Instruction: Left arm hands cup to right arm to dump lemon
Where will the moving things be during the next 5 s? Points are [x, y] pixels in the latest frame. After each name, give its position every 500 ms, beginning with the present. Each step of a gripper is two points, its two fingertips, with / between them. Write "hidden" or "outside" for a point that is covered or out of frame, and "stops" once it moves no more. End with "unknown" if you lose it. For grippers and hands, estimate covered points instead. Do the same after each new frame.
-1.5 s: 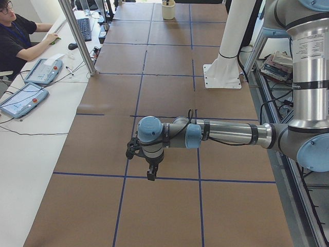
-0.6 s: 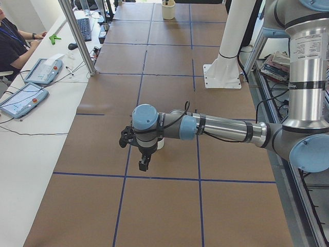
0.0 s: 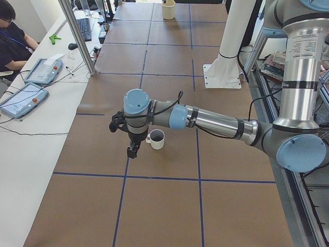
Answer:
white mug: [156, 139] [156, 139] [156, 139] [156, 139] [156, 139] [159, 139] [153, 138] [145, 129] [138, 105] [139, 88] [143, 75]
robot's left gripper: [134, 156]/[143, 140] [141, 153]/[147, 137] [152, 154]/[155, 139] [157, 152]/[159, 138] [159, 150]/[160, 139] [158, 144]/[158, 143] [153, 143]/[153, 143] [145, 132]/[145, 132] [142, 108]/[142, 108] [147, 86]/[147, 85] [152, 73]/[151, 72]
robot's right gripper: [166, 4]/outside [165, 5]/[164, 1] [165, 5]/[164, 1] [165, 6]/[164, 1] [165, 6]/[164, 1] [165, 6]/[164, 1] [165, 5]/[163, 1] [161, 6]/[158, 1] [158, 15]/[152, 11] [153, 26]/[146, 23] [154, 40]/[146, 35]

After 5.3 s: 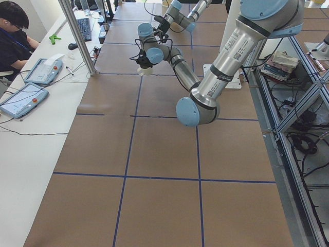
white mug: [145, 68] [149, 62] [152, 56] [155, 53] [157, 52] [159, 51] [160, 50] hidden hidden hidden hidden
robot's left gripper: [152, 68]/[151, 67] [154, 61]/[153, 61] [158, 54]/[158, 54] [161, 51]/[161, 51] [163, 51]/[163, 51] [165, 50]/[164, 50] [167, 48]/[166, 48] [171, 50]/[163, 47] [167, 63]/[157, 56] [159, 83]/[155, 74] [156, 102]/[158, 92]
robot's right gripper: [158, 46]/[149, 41] [163, 53]/[155, 47] [164, 54]/[156, 48] [164, 55]/[156, 49] [164, 55]/[156, 49] [164, 55]/[156, 49] [164, 55]/[156, 49] [163, 55]/[156, 49] [163, 55]/[156, 50] [160, 54]/[153, 48] [152, 43]/[148, 36]

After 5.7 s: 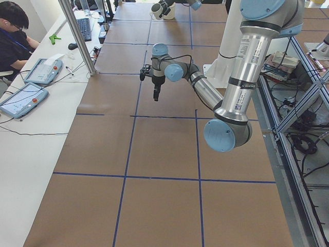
white mug: [158, 11] [163, 6] [166, 3] [167, 1] hidden hidden hidden hidden hidden hidden hidden
robot's right gripper: [160, 18]/[156, 13] [166, 10]/[162, 6] [172, 6]/[169, 4] outside/[171, 2] outside outside outside outside outside stops

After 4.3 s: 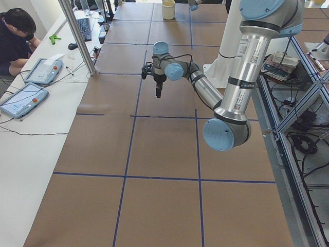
robot's left gripper: [159, 98]/[161, 87] [159, 97]/[161, 87] [159, 98]/[161, 87] [159, 98]/[161, 88] [159, 99]/[161, 88] [159, 99]/[161, 88] [159, 99]/[161, 89] [159, 97]/[161, 87] [160, 92]/[163, 82] [163, 90]/[164, 80] [161, 86]/[161, 76]
robot's right gripper: outside outside outside outside outside outside outside [157, 2]/[156, 2] [152, 8]/[149, 5] [146, 20]/[143, 16] [149, 39]/[145, 33]

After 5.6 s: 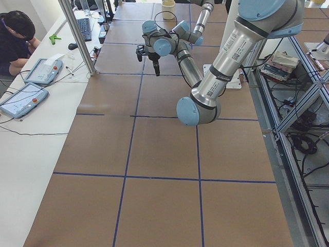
white mug: hidden hidden [150, 57] [151, 57] [151, 58] [152, 58] [152, 58] [153, 59] [153, 60] [153, 60] [148, 65]
robot's left gripper: [158, 77]/[156, 67] [158, 66]/[156, 56] [158, 62]/[154, 53] [157, 61]/[153, 52] [158, 62]/[154, 54] [158, 62]/[155, 56] [157, 60]/[156, 58] [157, 61]/[156, 59] [157, 60]/[157, 60] [156, 61]/[156, 60] [152, 64]/[151, 63]
robot's right gripper: [155, 56]/[150, 50] [153, 60]/[149, 54] [154, 61]/[149, 55] [155, 62]/[151, 56] [156, 62]/[151, 56] [156, 62]/[151, 56] [156, 63]/[151, 56] [157, 63]/[152, 57] stops

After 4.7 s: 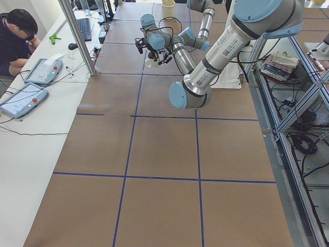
white mug: [153, 60] [143, 70] [133, 80] [130, 89] [134, 99] [140, 113] [150, 127] [154, 132] [157, 135] [158, 136] [160, 136]
robot's left gripper: [155, 62]/[155, 61] [145, 65]/[145, 65] [132, 77]/[132, 77] [130, 91]/[130, 91] [135, 104]/[135, 104] [142, 120]/[142, 119] [150, 132]/[151, 132] [153, 138]/[153, 138] [157, 138]/[157, 137] stops
robot's right gripper: [159, 64]/[153, 57] [159, 64]/[154, 57] [159, 62]/[153, 56] [154, 61]/[149, 54] [145, 55]/[142, 48] [142, 37]/[139, 31] [145, 22]/[143, 17] [148, 13]/[146, 9] [155, 7]/[153, 2] stops

